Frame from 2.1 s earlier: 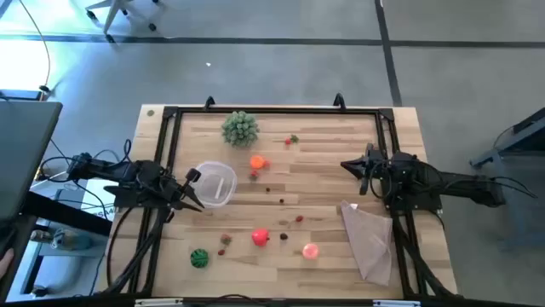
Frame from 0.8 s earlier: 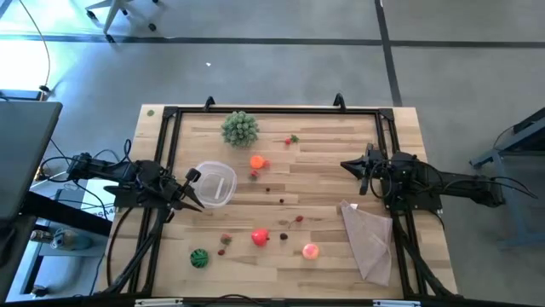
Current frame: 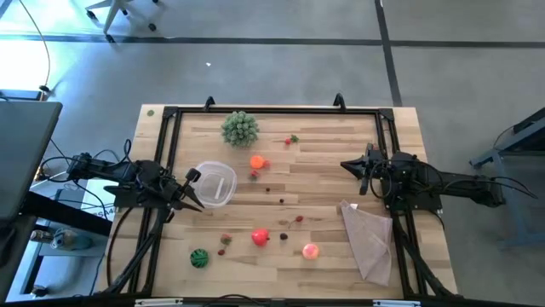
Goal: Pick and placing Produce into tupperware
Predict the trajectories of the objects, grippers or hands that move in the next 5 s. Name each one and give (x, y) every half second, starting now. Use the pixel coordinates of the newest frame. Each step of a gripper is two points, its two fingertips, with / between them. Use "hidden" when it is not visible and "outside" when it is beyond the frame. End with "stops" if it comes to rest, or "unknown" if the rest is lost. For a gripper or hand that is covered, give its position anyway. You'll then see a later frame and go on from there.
robot's left gripper: (205, 210)/(203, 212) (205, 210)/(203, 212) (205, 210)/(203, 212) (205, 210)/(203, 212) (203, 207)/(201, 210) (194, 195)/(193, 198) (201, 172)/(201, 175) (207, 153)/(208, 155) (219, 162)/(221, 164) (222, 179)/(223, 181) (232, 192)/(233, 194)
robot's right gripper: (340, 164)/(340, 164) (340, 164)/(340, 164) (340, 164)/(340, 164) (340, 164)/(340, 164) (342, 159)/(342, 159) (355, 155)/(355, 155) (338, 151)/(338, 151) (312, 161)/(312, 161) (311, 168)/(311, 168) (311, 174)/(311, 174) (311, 174)/(311, 174)

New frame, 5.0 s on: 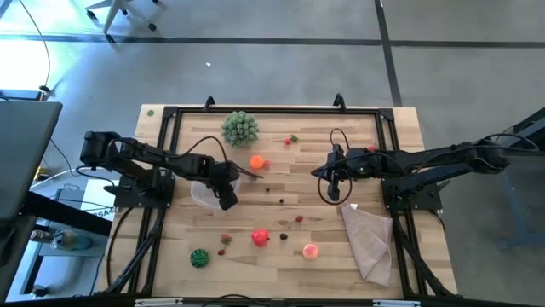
clear plastic container: (215, 186) (227, 191) (242, 194) (256, 193) (267, 194) (267, 202) (268, 207) (269, 207) (270, 205) stops
small dark blueberry: (267, 189) (267, 189) (270, 191) (280, 196) hidden hidden hidden hidden hidden (296, 197) (296, 197)
robot's left gripper: (232, 192)/(233, 194) (242, 201)/(243, 203) (257, 203)/(258, 205) (272, 202)/(272, 204) (282, 201)/(282, 203) (266, 213)/(266, 215) (275, 216)/(275, 218) (283, 199)/(284, 201) (283, 188)/(284, 190) (283, 197)/(283, 199) (261, 170)/(261, 173)

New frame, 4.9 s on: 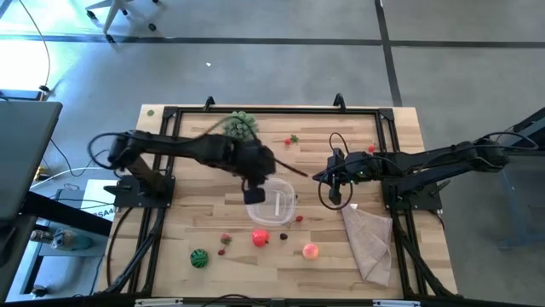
robot's left gripper: (266, 175)/(266, 178) (246, 161)/(247, 163) (229, 174)/(230, 177) (213, 202)/(213, 205) (211, 208)/(211, 211) (211, 208)/(211, 211) (207, 215)/(207, 218) (189, 222)/(190, 224) (180, 235)/(181, 237) (187, 244)/(188, 247) (192, 250)/(192, 253)
robot's right gripper: (313, 178)/(313, 178) (314, 179)/(314, 179) (314, 179)/(314, 179) (313, 178)/(313, 178) (324, 177)/(324, 177) (340, 175)/(340, 175) stops

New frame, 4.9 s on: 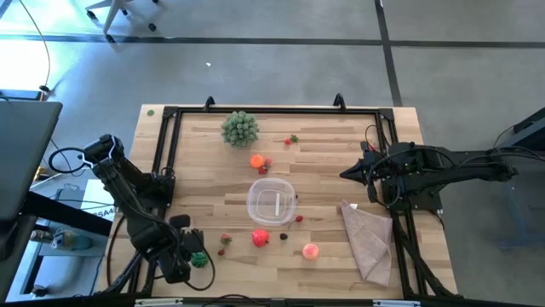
robot's left gripper: (191, 250)/(191, 253) (197, 256)/(197, 259) (200, 252)/(199, 263) (200, 248)/(200, 267) (200, 246)/(200, 270) (200, 247)/(200, 270) (201, 244)/(202, 267) (202, 242)/(202, 265) (203, 244)/(202, 264) stops

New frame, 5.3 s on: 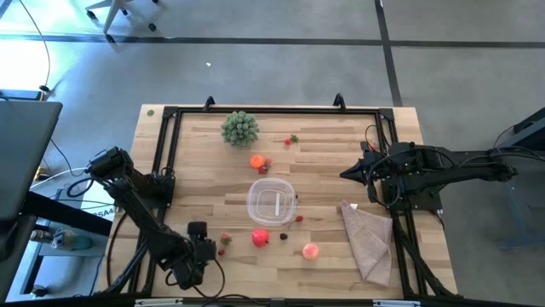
robot's left gripper: (209, 244)/(208, 262) (240, 228)/(238, 248) (269, 194)/(266, 214) (271, 191)/(269, 208) (269, 195)/(267, 211) (268, 193)/(267, 209) (267, 190)/(266, 211) (269, 188)/(268, 209) (250, 229)/(245, 255) (225, 237)/(223, 263) (229, 238)/(229, 262)

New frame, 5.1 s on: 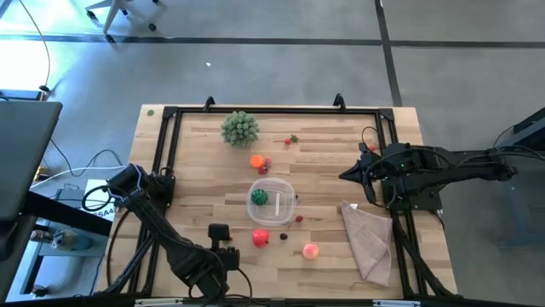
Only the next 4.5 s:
robot's left gripper: (231, 240)/(229, 264) (239, 242)/(236, 268) (227, 227)/(223, 252) (226, 220)/(225, 243) (224, 224)/(222, 246) (226, 226)/(223, 248) (229, 230)/(225, 251) (227, 234)/(224, 249) stops

